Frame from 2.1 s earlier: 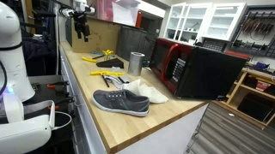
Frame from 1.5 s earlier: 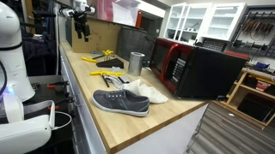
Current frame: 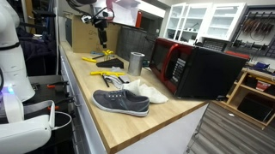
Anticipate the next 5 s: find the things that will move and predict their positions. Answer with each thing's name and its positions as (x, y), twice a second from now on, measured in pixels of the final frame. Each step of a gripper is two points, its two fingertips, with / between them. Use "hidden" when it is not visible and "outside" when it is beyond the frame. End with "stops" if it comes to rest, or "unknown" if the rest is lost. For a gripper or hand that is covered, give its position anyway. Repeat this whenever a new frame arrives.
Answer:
yellow T-handle hex key: (101, 77) (101, 77) (101, 77) (101, 77) (101, 77) (101, 77) (101, 76) (101, 76) (101, 70) (105, 60) (111, 48)
gripper: (105, 48)/(102, 45) (105, 51)/(103, 48) (105, 53)/(103, 50) (99, 62)/(98, 58) (96, 68)/(96, 63) (95, 74)/(95, 68) (99, 75)/(98, 71) (100, 74)/(100, 72) (99, 71)/(99, 69) (102, 54)/(101, 52) (105, 42)/(105, 41)

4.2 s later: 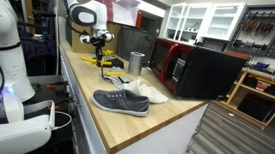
yellow T-handle hex key: (101, 67) (107, 55) (113, 43) (117, 37) (116, 38) (118, 33) (127, 25) (133, 21) (137, 26) (140, 33) (142, 40)
gripper: (99, 65)/(99, 63) (103, 48)/(103, 47) (109, 38)/(108, 36) (115, 35)/(115, 33) (114, 36)/(114, 34) (116, 31)/(115, 29) (126, 22)/(126, 20) (132, 19)/(131, 16) (135, 25)/(135, 22) (138, 32)/(137, 29) (141, 39)/(141, 36)

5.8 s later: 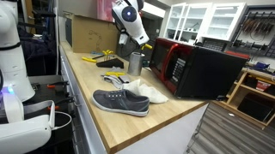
yellow T-handle hex key: (141, 49) (139, 52) (136, 51) (135, 53) (135, 56) stops
gripper: (141, 47)/(142, 44) (138, 50)/(139, 47) (134, 50)/(135, 43) (138, 30)/(136, 20) (135, 21)/(132, 14) (135, 20)/(133, 13) (136, 21)/(133, 14) (138, 23)/(136, 16) (141, 33)/(140, 27) (140, 34)/(143, 27) (140, 36)/(145, 30)

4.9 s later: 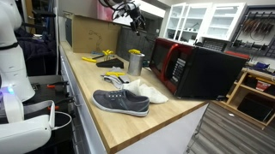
yellow T-handle hex key: (135, 56) (135, 56) (135, 56) (135, 56) (135, 56) (135, 55) (136, 52) (138, 47) (139, 42) (140, 33) (141, 23)
gripper: (139, 35)/(144, 29) (138, 42)/(145, 36) (132, 46)/(140, 41) (132, 48)/(140, 43) (133, 50)/(141, 45) (134, 52)/(140, 48) (136, 52)/(138, 50) (137, 50)/(139, 49) (140, 39)/(141, 37) (143, 24)/(145, 23) (143, 17)/(144, 15)

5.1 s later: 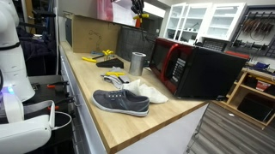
yellow T-handle hex key: (141, 21) (135, 29) (128, 35) (125, 40) (123, 42) (121, 43) (117, 42) (114, 40) (114, 41) stops
gripper: (141, 17)/(143, 16) (135, 25)/(136, 23) (129, 31)/(130, 30) (125, 37)/(127, 35) (125, 39)/(126, 38) (121, 40)/(123, 39) (121, 39)/(123, 38) (116, 34)/(117, 33) (114, 38)/(115, 37) stops

